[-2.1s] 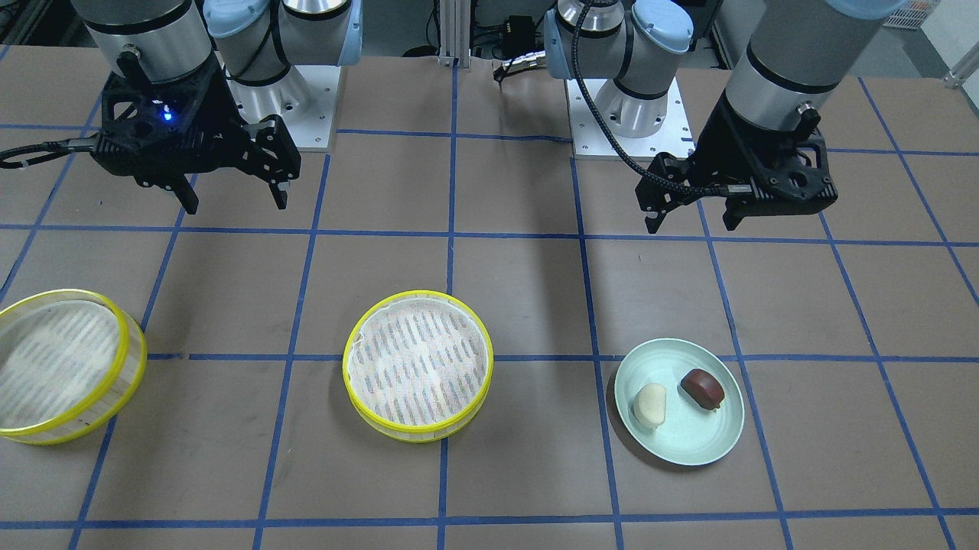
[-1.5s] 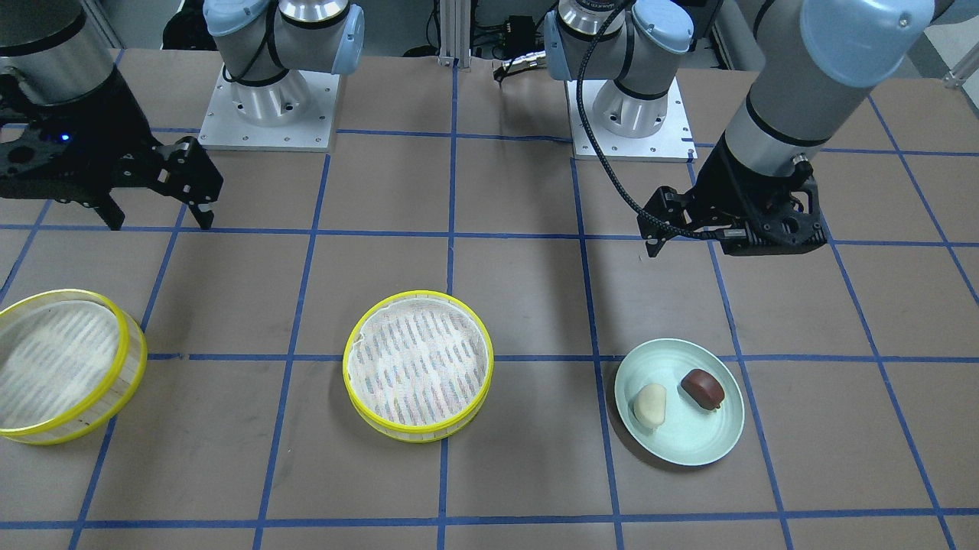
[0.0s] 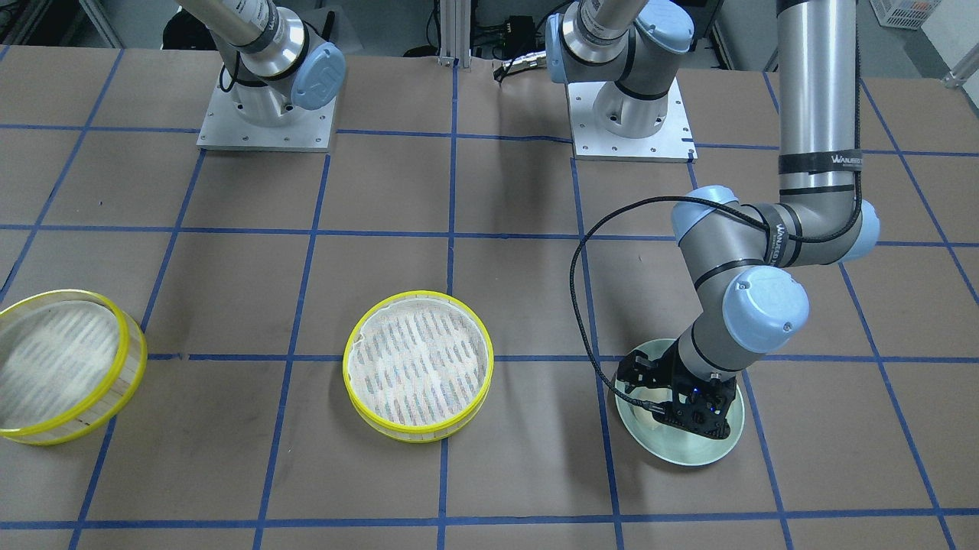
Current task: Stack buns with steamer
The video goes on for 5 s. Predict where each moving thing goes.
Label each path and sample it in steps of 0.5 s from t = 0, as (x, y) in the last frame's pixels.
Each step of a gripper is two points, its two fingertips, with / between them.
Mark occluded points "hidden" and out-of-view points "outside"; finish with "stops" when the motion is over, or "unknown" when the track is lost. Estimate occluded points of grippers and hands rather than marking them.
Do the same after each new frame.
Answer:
white bun: (650, 405) hidden hidden (583, 402) hidden hidden hidden hidden hidden (433, 354) hidden
yellow-rimmed steamer basket: (61, 367) (61, 367) (61, 367) (62, 366) (63, 364) (65, 362) (76, 360) (131, 357) (186, 354) (246, 350) (336, 336)
robot's left gripper: (685, 404)/(630, 387) (665, 410)/(638, 401) (655, 407)/(645, 406) (557, 389)/(551, 389) (465, 353)/(460, 353) (464, 345)/(441, 344) (480, 342)/(426, 343) (485, 343)/(431, 343) (590, 355)/(527, 356) (709, 368)/(647, 371) (750, 371)/(698, 385)
robot's right gripper: outside outside outside outside outside outside outside outside (31, 351)/(24, 350) (165, 333)/(158, 332) (292, 312)/(285, 311)

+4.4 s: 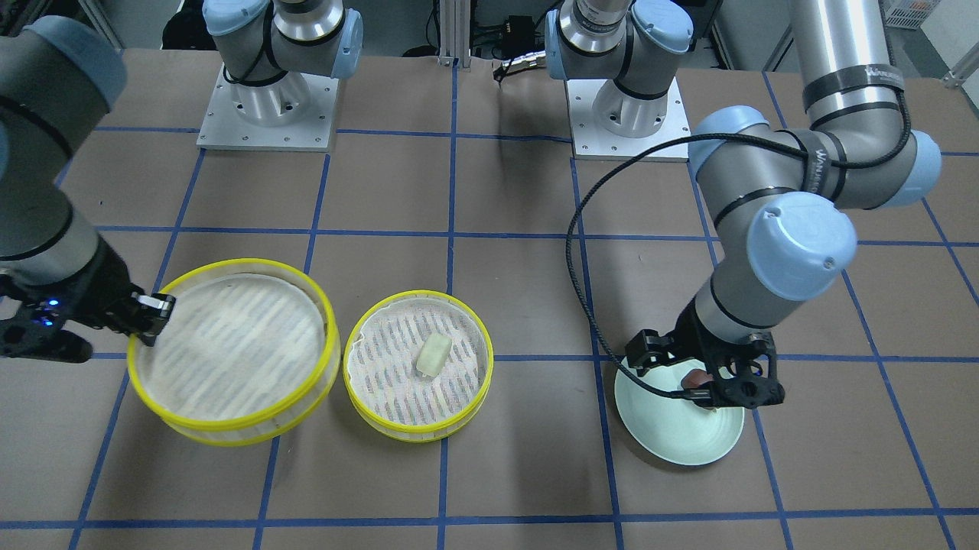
brown bun: (702, 388) (702, 388) (702, 388) (702, 388) (701, 390) (700, 394) (670, 392) (601, 370) (533, 348) (470, 327) (450, 316)
yellow-rimmed steamer basket: (234, 351) (325, 338) (410, 326) (416, 333) (418, 340) (417, 347) stops
robot's left gripper: (699, 367)/(636, 370) (750, 369)/(697, 382) (738, 382)/(696, 405) (725, 385)/(689, 409) (708, 384)/(684, 399) (699, 394)/(692, 399) (666, 393)/(659, 398) (607, 376)/(602, 380) (501, 339)/(496, 343) (463, 318)/(447, 328) (472, 301)/(424, 330)
robot's right gripper: (146, 336)/(139, 335) (281, 313)/(274, 313) (334, 308)/(329, 308) (345, 316)/(339, 316) (345, 331)/(339, 330) (343, 331)/(338, 331) (343, 333)/(336, 332) (350, 336)/(328, 333) (312, 321)/(255, 315) (268, 239)/(194, 233) (260, 167)/(180, 162)

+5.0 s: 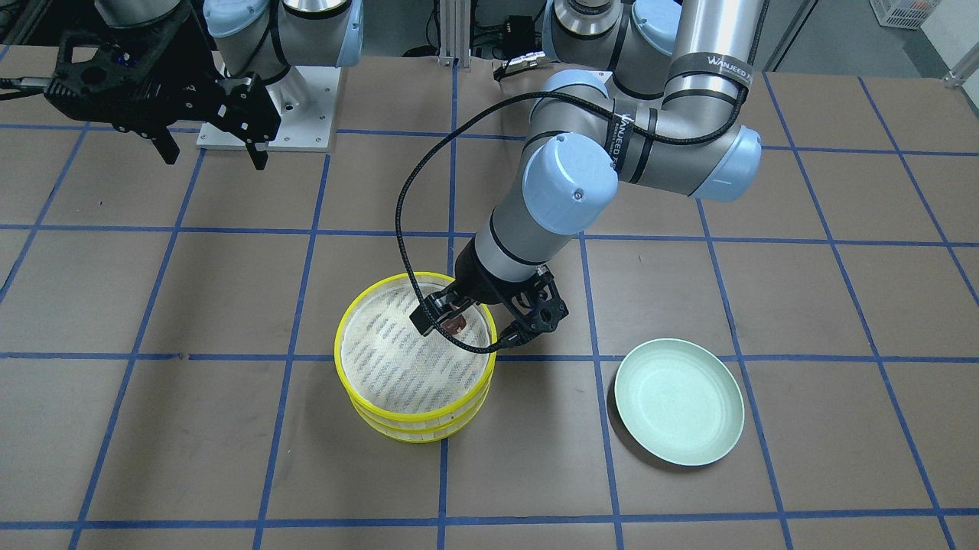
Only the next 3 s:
robot's left gripper: (472, 301)/(424, 330) (506, 312)/(447, 326) (599, 303)/(531, 306) (655, 276)/(584, 276) (685, 232)/(612, 229) (712, 226)/(641, 225) (709, 226)/(639, 226)

